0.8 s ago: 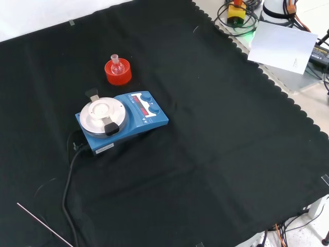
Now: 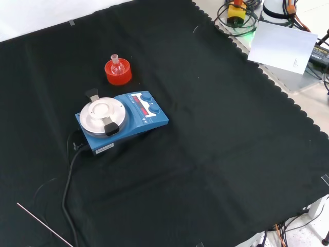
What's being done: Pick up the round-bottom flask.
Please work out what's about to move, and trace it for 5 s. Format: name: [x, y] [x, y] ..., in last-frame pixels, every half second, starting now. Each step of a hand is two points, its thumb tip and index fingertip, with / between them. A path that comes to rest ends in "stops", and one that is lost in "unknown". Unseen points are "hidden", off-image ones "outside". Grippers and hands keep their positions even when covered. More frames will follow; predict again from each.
white five-fingered robot hand: outside outside [131, 6]/[103, 1] [124, 16]/[97, 10] [115, 33]/[89, 26] [115, 46]/[90, 40] [118, 49]/[95, 44] [122, 52]/[99, 47] [125, 55]/[103, 51] [125, 58]/[104, 54] [125, 60]/[104, 55]

